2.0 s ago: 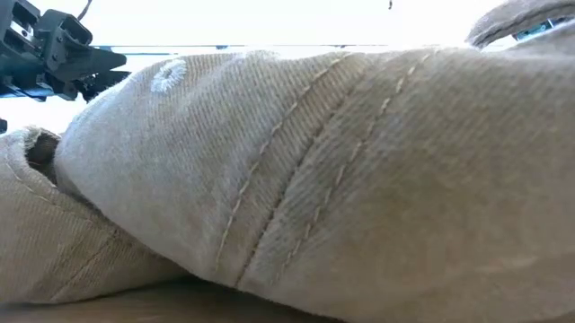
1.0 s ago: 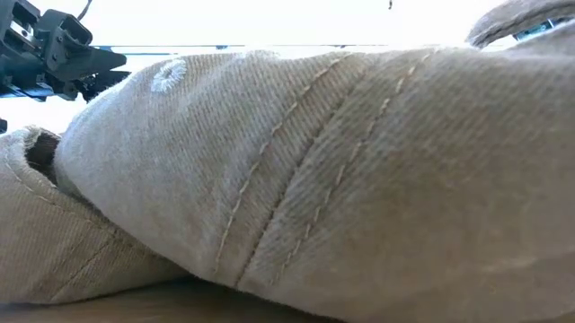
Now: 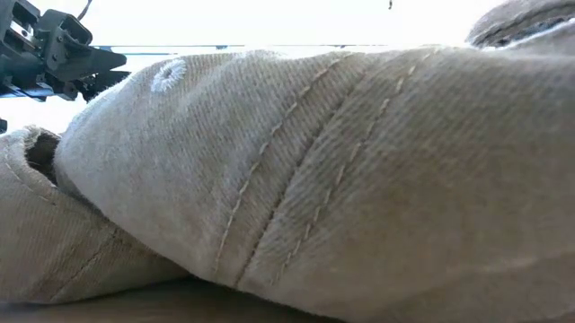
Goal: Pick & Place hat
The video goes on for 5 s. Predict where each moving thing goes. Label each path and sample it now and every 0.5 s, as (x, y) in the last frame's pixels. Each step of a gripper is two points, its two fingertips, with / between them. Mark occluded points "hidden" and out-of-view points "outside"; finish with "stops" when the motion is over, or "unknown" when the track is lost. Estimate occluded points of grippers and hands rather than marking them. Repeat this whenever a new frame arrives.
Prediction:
beige baseball cap: (90, 220) (90, 220) (90, 220) (90, 220) (98, 218) (104, 217) stops
robot's left gripper: (139, 85)/(124, 72) (139, 86)/(125, 73) (140, 88)/(125, 75) (140, 88)/(125, 75) (140, 88)/(125, 75) (140, 89)/(125, 75) (140, 89)/(125, 75) (140, 89)/(125, 75) (140, 89)/(125, 75) (140, 80)/(126, 65) (145, 43)/(135, 18)
robot's right gripper: (468, 47)/(461, 68) (521, 140)/(524, 161) (558, 184)/(557, 200) outside outside (388, 63)/(388, 63) (384, 128)/(384, 128) (419, 171)/(422, 171) (401, 149)/(409, 149) (363, 119)/(380, 123) (345, 109)/(360, 115)

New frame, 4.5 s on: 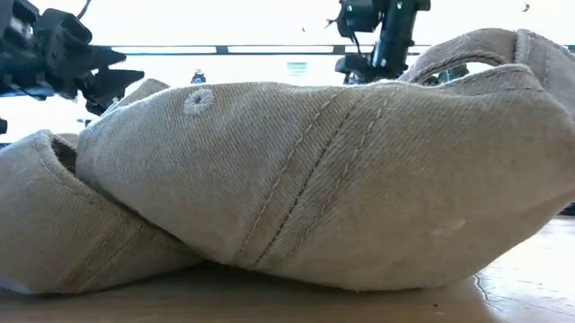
beige baseball cap: (334, 172) (334, 172) (334, 172) (334, 172) (334, 172) (334, 171) (321, 156) (287, 119) (254, 81) (237, 78) (244, 124)
beige baseball cap: (106, 216) (106, 216) (106, 216) (106, 216) (106, 216) (106, 216) (120, 213) (155, 206) (190, 198) (211, 194) (211, 195)
robot's left gripper: (140, 80)/(126, 65) (145, 43)/(135, 18) (144, 37)/(135, 11) (134, 79)/(130, 57) (116, 110)/(114, 88) (114, 124)/(112, 103) (118, 128)/(117, 107) (120, 129)/(120, 109) (131, 130)/(132, 112) (145, 125)/(148, 109) (152, 112)/(155, 95)
robot's right gripper: (363, 119)/(380, 123) (345, 109)/(360, 115) (338, 102)/(352, 110) (308, 71)/(313, 83) (265, 110)/(266, 118) (235, 135)/(232, 142) (225, 150)/(223, 156) (236, 116)/(236, 117) (251, 46)/(251, 46) (288, 29)/(289, 29) (289, 117)/(290, 117)

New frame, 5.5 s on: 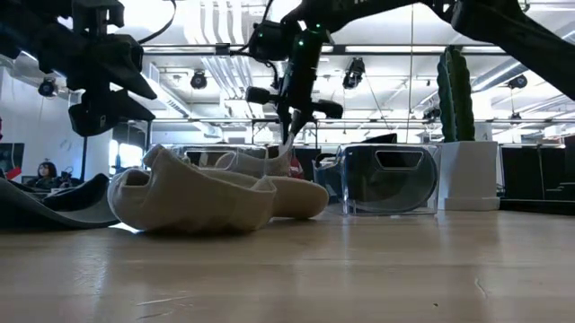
beige baseball cap: (252, 170) (247, 167) (237, 149) (237, 142) (235, 148) (241, 170) (241, 164) (239, 172) (239, 174) (239, 174) (246, 178)
clear plastic bin: (220, 180) (213, 179) (203, 179) (195, 177) (223, 177) (234, 178) (223, 177) (222, 177) (222, 177) (222, 177) (232, 179)
robot's left gripper: (153, 113)/(156, 96) (158, 113)/(161, 97) (134, 149)/(140, 138) (131, 154)/(139, 145) (177, 132)/(183, 119) (201, 110)/(204, 94) (173, 109)/(176, 97) (141, 125)/(144, 115) (123, 172)/(128, 166) (151, 168)/(160, 166) (165, 170)/(173, 169)
robot's right gripper: (285, 147)/(286, 147) (278, 131)/(279, 131) (269, 118)/(270, 118) (281, 102)/(282, 103) (280, 121)/(281, 122) (271, 131)/(272, 132) (252, 124)/(256, 126) (242, 111)/(261, 121) (289, 87)/(298, 106) (219, 115)/(237, 134) (217, 135)/(236, 148)

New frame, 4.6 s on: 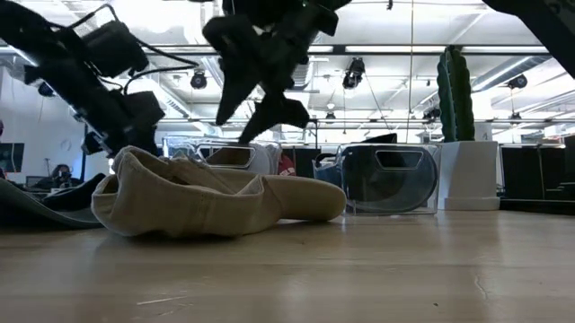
beige baseball cap: (239, 174) (247, 179) (250, 181) stops
beige baseball cap: (208, 197) (208, 197) (208, 197) (208, 197) (208, 197) (208, 197) (212, 193) (234, 111) (261, 45) (238, 95) (234, 127)
dark baseball cap: (49, 201) (49, 201) (49, 201) (49, 201) (49, 201) (49, 201) (49, 201) (62, 192) stops
clear plastic bin: (222, 177) (235, 179) (240, 180) stops
robot's left gripper: (156, 168)/(165, 166) (172, 168)/(181, 166) (177, 166)/(185, 165) (158, 122)/(163, 113) (135, 119)/(137, 104) (126, 124)/(128, 108) (132, 125)/(137, 108) (140, 114)/(145, 95) (156, 49)/(155, 24) (162, 33)/(161, 8) (161, 35)/(161, 10)
robot's right gripper: (221, 123)/(240, 141) (210, 129)/(229, 144) (224, 107)/(240, 127) (311, 108)/(299, 119) (319, 146)/(297, 152) (322, 201)/(305, 190) (298, 208)/(296, 203) (278, 89)/(278, 89) (272, 23)/(272, 23) (249, 73)/(249, 73) (247, 92)/(247, 92)

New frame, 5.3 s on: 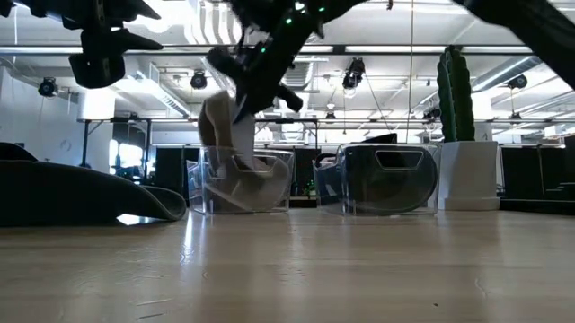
beige baseball cap: (251, 183) (284, 182) stops
beige baseball cap: (232, 146) (234, 161) stops
dark baseball cap: (65, 190) (65, 190) (65, 190) (65, 190) (65, 190) (67, 190) (75, 166) (116, 52) (133, 20) (151, 18) (220, 54)
clear plastic bin: (240, 180) (260, 180) stops
robot's left gripper: (159, 41)/(159, 17) (146, 61)/(147, 37) (86, 101)/(82, 79) (73, 158)/(62, 150) (85, 152)/(68, 154) (107, 177)/(95, 186) (97, 149)/(96, 149) outside outside outside outside
robot's right gripper: (233, 123)/(233, 123) (231, 156)/(238, 157) (219, 101)/(233, 105) (219, 72)/(228, 76) (225, 70)/(234, 74) (227, 70)/(236, 74) (242, 24)/(248, 35) outside outside outside outside

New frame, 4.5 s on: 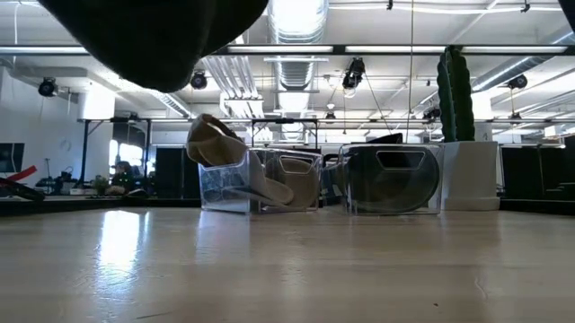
dark baseball cap: (151, 18) (220, 54) (293, 98) (371, 147) (387, 159) stops
beige baseball cap: hidden hidden hidden hidden hidden hidden hidden hidden hidden (491, 201) (452, 193)
robot's left gripper: outside outside outside (160, 30)/(159, 2) (158, 44)/(157, 19) (157, 44)/(157, 19) (157, 45)/(157, 19) (157, 48)/(156, 23) (152, 59)/(152, 33) (148, 118)/(158, 86) (207, 177)/(221, 146)
robot's right gripper: outside outside (338, 17)/(338, 17) (378, 120)/(378, 120) (391, 163)/(390, 161) (379, 133)/(377, 129) (515, 60)/(517, 77) outside outside (423, 185)/(446, 203) (366, 161)/(387, 181)

